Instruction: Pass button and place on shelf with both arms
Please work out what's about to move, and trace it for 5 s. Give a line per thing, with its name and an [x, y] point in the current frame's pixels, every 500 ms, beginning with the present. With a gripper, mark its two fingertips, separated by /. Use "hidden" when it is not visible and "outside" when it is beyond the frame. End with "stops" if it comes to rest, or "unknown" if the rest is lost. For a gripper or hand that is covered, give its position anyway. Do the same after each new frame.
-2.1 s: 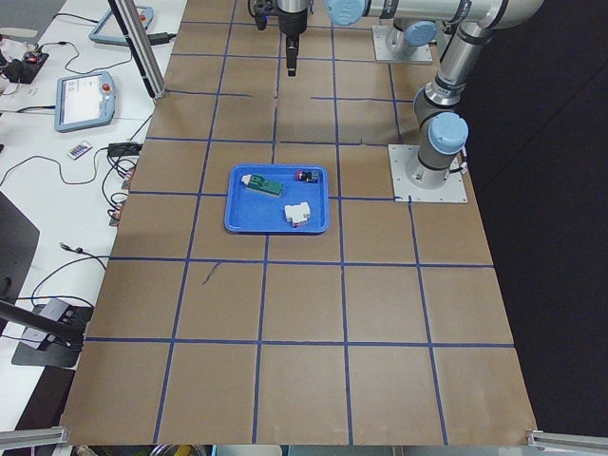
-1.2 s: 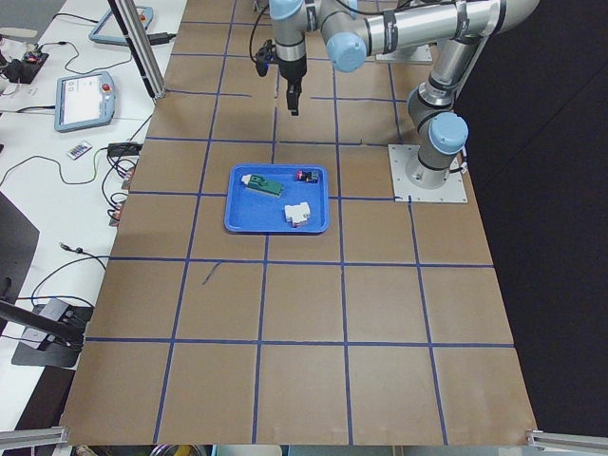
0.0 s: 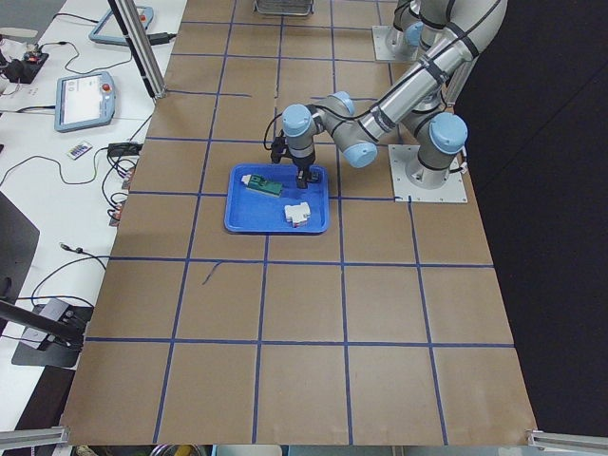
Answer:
red and black push button: [307, 176] [307, 176] [307, 176] [307, 176] [307, 176] [307, 176] [307, 176] [305, 171] [302, 163] [300, 156] [301, 95]
left black gripper: [302, 188]/[302, 177] [303, 190]/[303, 178] [304, 191]/[304, 179] [305, 192]/[305, 180] [306, 193]/[306, 181] [307, 194]/[307, 181] [308, 194]/[308, 181] [307, 187]/[306, 175] [304, 176]/[303, 166] [301, 165]/[301, 157] [305, 104]/[298, 95]

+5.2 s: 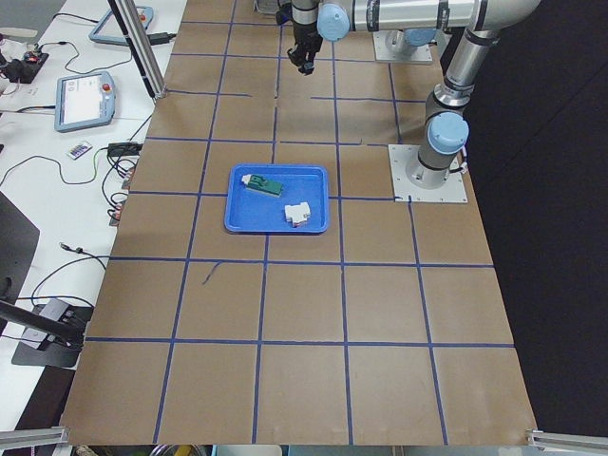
red and black push button: [302, 63] [310, 39] [317, 16] [312, 15] [308, 14] [303, 12] [303, 12] [303, 12] [302, 12] [301, 11] hidden
left black gripper: [308, 72]/[296, 63] [315, 48]/[304, 37] [321, 25]/[311, 13] [316, 24]/[307, 13] [312, 23]/[303, 12] [308, 22]/[298, 11] [308, 22]/[298, 11] [308, 22]/[298, 11] [308, 22]/[297, 11] [309, 22]/[296, 10] [301, 36]/[297, 22]

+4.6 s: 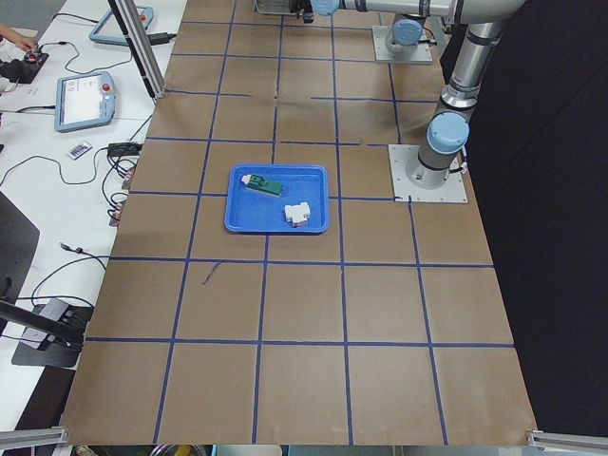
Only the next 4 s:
left black gripper: [309, 22]/[295, 9] [300, 38]/[297, 24] [292, 54]/[299, 38] [284, 69]/[297, 54] [282, 82]/[284, 73] [281, 84]/[282, 77] stops

